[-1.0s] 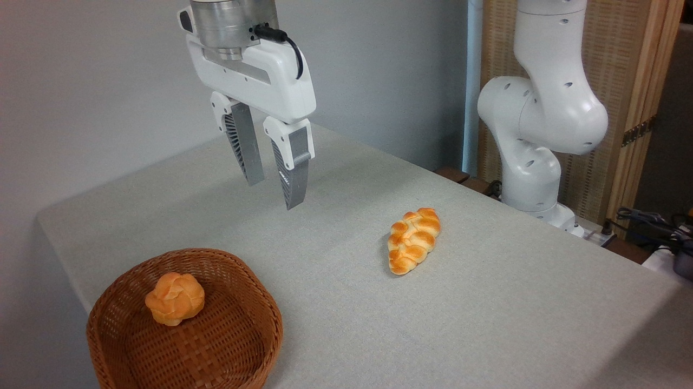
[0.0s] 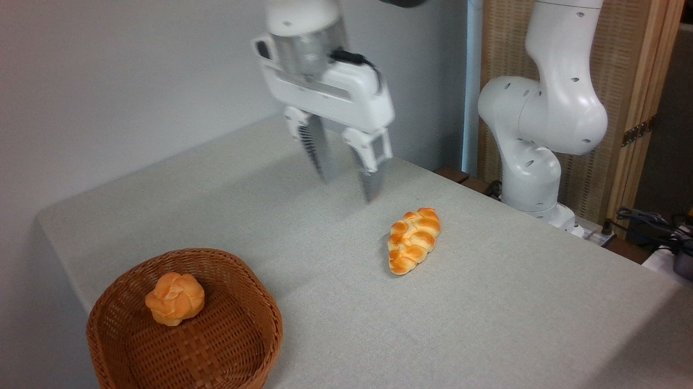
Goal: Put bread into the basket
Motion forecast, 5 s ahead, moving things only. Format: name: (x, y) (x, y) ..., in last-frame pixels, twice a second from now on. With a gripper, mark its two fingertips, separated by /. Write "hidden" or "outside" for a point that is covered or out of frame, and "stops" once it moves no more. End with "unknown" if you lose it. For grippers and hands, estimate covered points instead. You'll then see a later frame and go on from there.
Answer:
long braided bread: (414, 240) (414, 240) (414, 240) (414, 240) (414, 240) (413, 241) (400, 233) (289, 266) (178, 298) (181, 325) (185, 352)
robot gripper: (327, 183)/(371, 201) (371, 214)/(417, 227) (383, 225)/(428, 237) (389, 234)/(433, 246) (390, 237)/(431, 251) (395, 238)/(424, 246) (384, 225)/(412, 237) (278, 256)/(298, 271) (172, 287)/(185, 306) (175, 292)/(188, 317) (178, 297)/(192, 327)

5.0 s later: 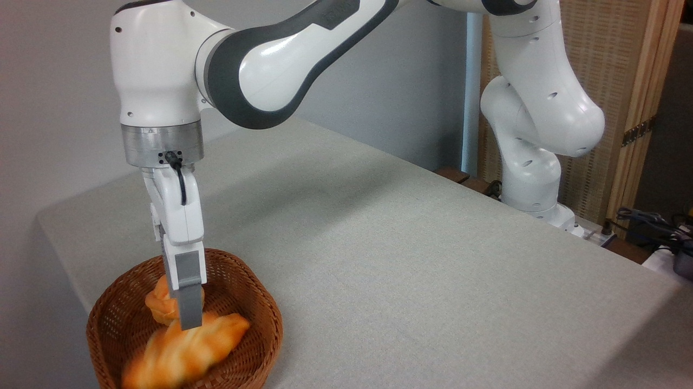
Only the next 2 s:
robot gripper: (178, 297)/(192, 327) (213, 241)/(240, 266) (248, 185)/(288, 204) (249, 182)/(289, 203) (250, 178)/(290, 202)

